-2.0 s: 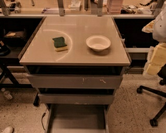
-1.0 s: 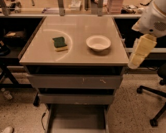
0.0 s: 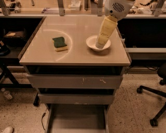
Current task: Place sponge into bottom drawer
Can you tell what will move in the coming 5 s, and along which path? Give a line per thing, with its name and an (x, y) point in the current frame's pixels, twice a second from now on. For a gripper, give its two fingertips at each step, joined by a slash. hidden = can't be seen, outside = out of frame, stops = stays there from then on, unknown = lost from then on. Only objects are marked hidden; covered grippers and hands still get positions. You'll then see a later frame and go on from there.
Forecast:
robot gripper with yellow fingers: (99, 47)/(108, 20) (87, 45)/(97, 19) (74, 44)/(84, 20) (68, 45)/(78, 22) (67, 45)/(77, 22) (59, 45)/(70, 26) (55, 46)/(67, 29) (53, 46)/(66, 29) (52, 46)/(66, 31) (51, 47)/(66, 33) (52, 50)/(67, 37)

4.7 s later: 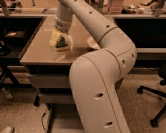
green and yellow sponge: (60, 44) (60, 44) (59, 45) (59, 45) (58, 45) (58, 44) (61, 47) (63, 52) (63, 55) (65, 64) (66, 72)
robot gripper with yellow fingers: (51, 48)/(66, 35) (52, 50)/(67, 39) (54, 51)/(64, 42) (56, 52)/(62, 44) (55, 51)/(61, 44) (55, 50)/(61, 43) (59, 54)/(64, 45) (62, 58)/(67, 49) (62, 62)/(67, 53) (63, 71)/(68, 61) (63, 79)/(69, 69)

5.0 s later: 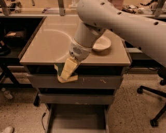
green and yellow sponge: (66, 72) (67, 72) (69, 79) (75, 96) (78, 101) (76, 110) (75, 114) (74, 117) (72, 119) (72, 121) (71, 122)
robot gripper with yellow fingers: (63, 79)/(69, 69) (64, 80)/(70, 69) (65, 86)/(71, 77) (71, 102)/(76, 93) (73, 107)/(79, 99) (71, 115)/(76, 108) (70, 119)/(75, 113) (69, 121)/(74, 116) (67, 123)/(72, 118) (67, 124)/(72, 120) (66, 125)/(72, 121)

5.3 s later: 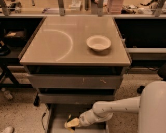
green and yellow sponge: (71, 123) (72, 123) (72, 122) (73, 121) (74, 121) (74, 120) (73, 119) (73, 119) (73, 119) stops
robot gripper with yellow fingers: (66, 125)/(71, 122) (67, 124)/(72, 122) (67, 123)/(72, 121) (67, 122)/(72, 120) (69, 121)/(73, 120) (68, 120)/(73, 120) stops

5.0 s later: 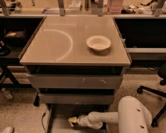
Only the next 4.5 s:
robot gripper with yellow fingers: (68, 119)/(72, 120) (66, 118)/(75, 122) (68, 115)/(76, 120) (71, 111)/(79, 119) (74, 112)/(81, 120) (81, 112)/(90, 121) (96, 117)/(104, 127) (111, 122)/(118, 132) outside outside

